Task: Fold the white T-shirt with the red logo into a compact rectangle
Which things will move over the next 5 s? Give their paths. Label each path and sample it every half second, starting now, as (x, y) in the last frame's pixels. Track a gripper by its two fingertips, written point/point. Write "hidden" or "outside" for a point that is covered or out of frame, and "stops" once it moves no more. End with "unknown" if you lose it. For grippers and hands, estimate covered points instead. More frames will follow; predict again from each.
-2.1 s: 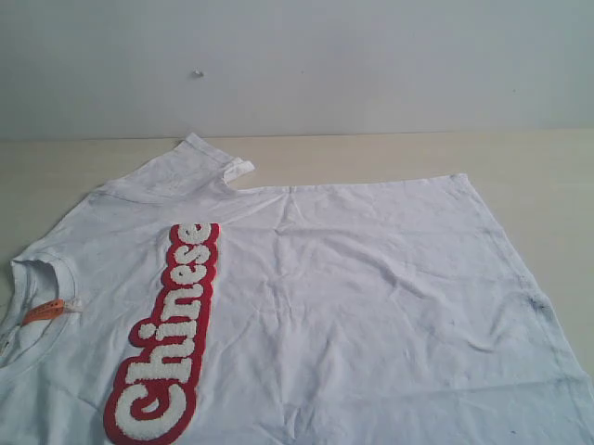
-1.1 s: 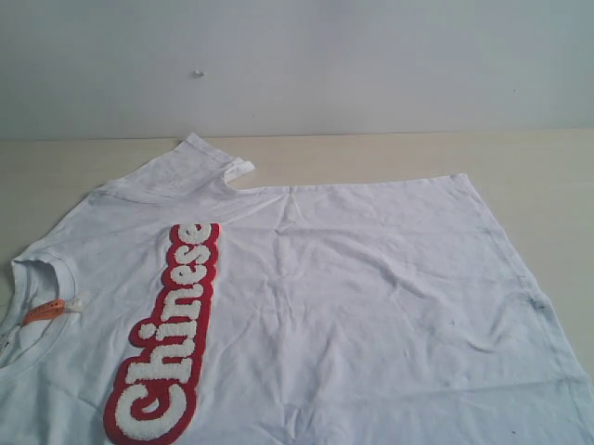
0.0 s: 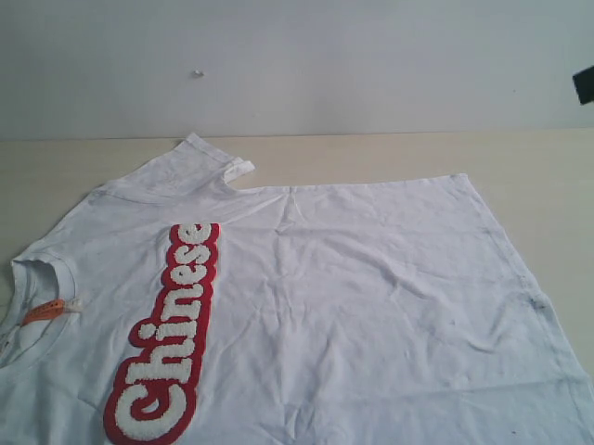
robot's left gripper: outside (1, 303)/(0, 308) (29, 221)/(25, 308) outside (18, 259)/outside (21, 282)/outside (26, 296)/outside (28, 301)/outside stops
robot's right gripper: (591, 99)/(592, 99) (523, 251)/(526, 233) (486, 209)/(514, 170) (522, 213)/(535, 168) (520, 269)/(511, 226) (499, 281)/(492, 240) (496, 291)/(487, 250) (496, 300)/(485, 261) (514, 303)/(500, 263) (521, 310)/(506, 269) (538, 315)/(506, 245)

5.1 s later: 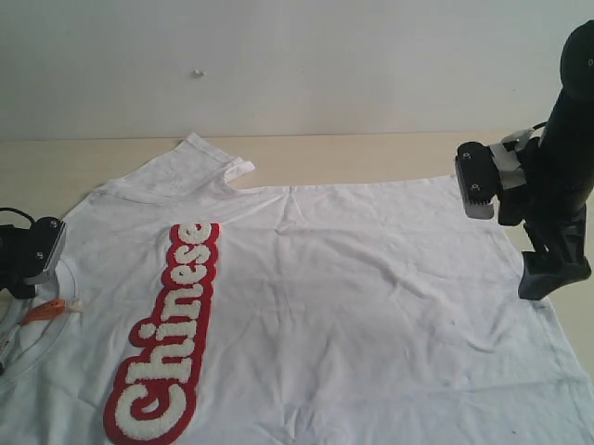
robot's right gripper: (529, 297)/(507, 227) (557, 325)/(526, 259) (541, 324)/(510, 261) (543, 310)/(510, 253) (541, 315)/(511, 258) (531, 313)/(505, 253) (534, 314)/(505, 253) (534, 315)/(505, 254) (534, 315)/(504, 254) (530, 309)/(506, 256) (518, 283)/(515, 279)

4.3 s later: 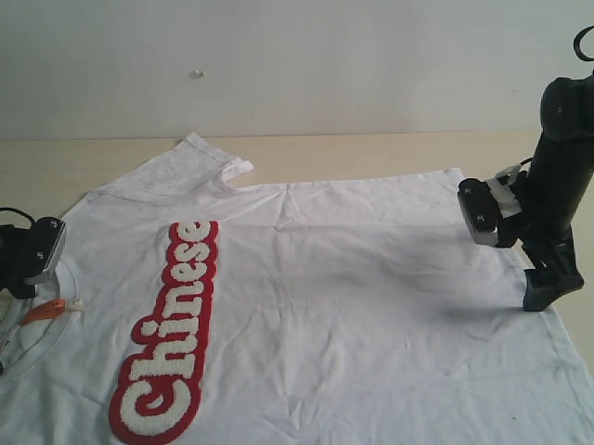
robot's left gripper: (29, 301)/outside (29, 301)/outside (29, 301)/outside (29, 301)/outside (29, 301)/outside (29, 301)/outside (29, 300)/outside (28, 300)/(1, 375) (16, 324)/(9, 345) (12, 331)/(10, 337) (10, 334)/(7, 340)
robot's right gripper: (532, 314)/(504, 253) (518, 285)/(514, 276) stops

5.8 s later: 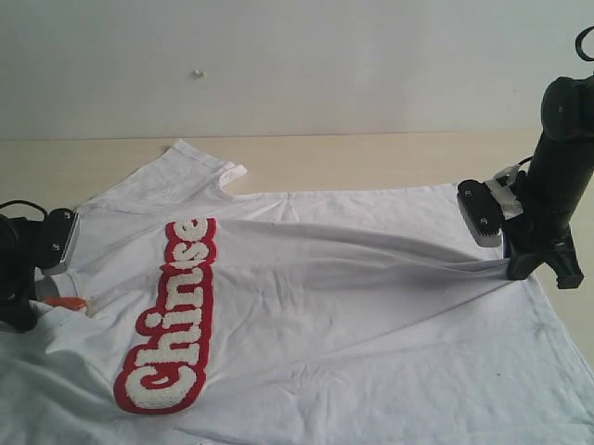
white T-shirt with red logo: (282, 309) (265, 297) (252, 269) (244, 217) (237, 165) (232, 142) (233, 160) (234, 178) (233, 168) (246, 166) (255, 178)
robot's left gripper: (35, 323)/(33, 329) (11, 264)/(9, 271) outside outside outside outside outside (23, 114)/(25, 120) outside outside outside
robot's right gripper: (516, 283)/(513, 279) (516, 262)/(514, 257) (551, 180)/(549, 175) outside outside outside (510, 101)/(513, 96) (488, 120)/(492, 116) (512, 92)/(516, 87) (546, 58)/(551, 54) outside

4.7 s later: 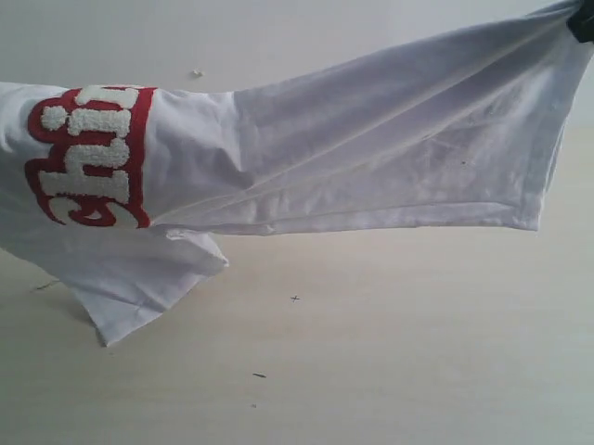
white T-shirt with red logo: (255, 167) (255, 185) (255, 276) (237, 250) (227, 254) (229, 258) (229, 258) (226, 263) (222, 270) (218, 276) (224, 276)
robot's left gripper: outside outside outside (12, 143)/(15, 150) outside/(5, 135) outside (73, 275)/(73, 275) (67, 339)/(67, 340) (53, 357)/(54, 358) (67, 287)/(68, 287) (100, 230)/(100, 230)
robot's right gripper: (581, 25)/(587, 21) outside (581, 170)/(587, 167) (510, 158)/(520, 153) (497, 99)/(525, 88) (491, 188)/(492, 188) (476, 224)/(476, 224) (473, 249)/(474, 249) (473, 270)/(474, 270) (486, 299)/(487, 299) (445, 203)/(446, 203)

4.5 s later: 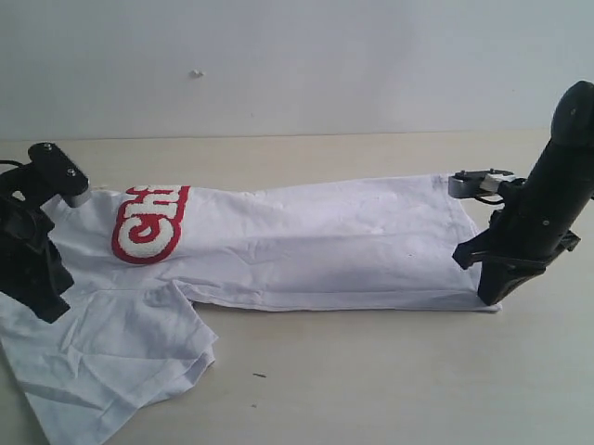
white T-shirt with red logo: (218, 276) (224, 276) (229, 275) (234, 274) (233, 274) (232, 274) (232, 275) (238, 279) (252, 282) (252, 282) (257, 280)
robot's left gripper: (67, 287)/(68, 287) (100, 230)/(100, 230) (44, 244)/(44, 244) (44, 219)/(45, 219) (153, 231)/(153, 231) (125, 235)/(125, 235) (103, 192)/(104, 192) (103, 281)/(104, 282) (154, 382)/(167, 428) (175, 375)/(192, 420) (185, 391)/(187, 397)
robot's right gripper: (486, 299)/(487, 299) (445, 203)/(446, 203) (465, 225)/(465, 225) (467, 209)/(467, 209) (406, 211)/(407, 211) (440, 215)/(441, 215) (449, 229)/(450, 229) (465, 269)/(466, 268) (480, 196)/(481, 196) (464, 191)/(464, 191) (460, 189)/(460, 189)

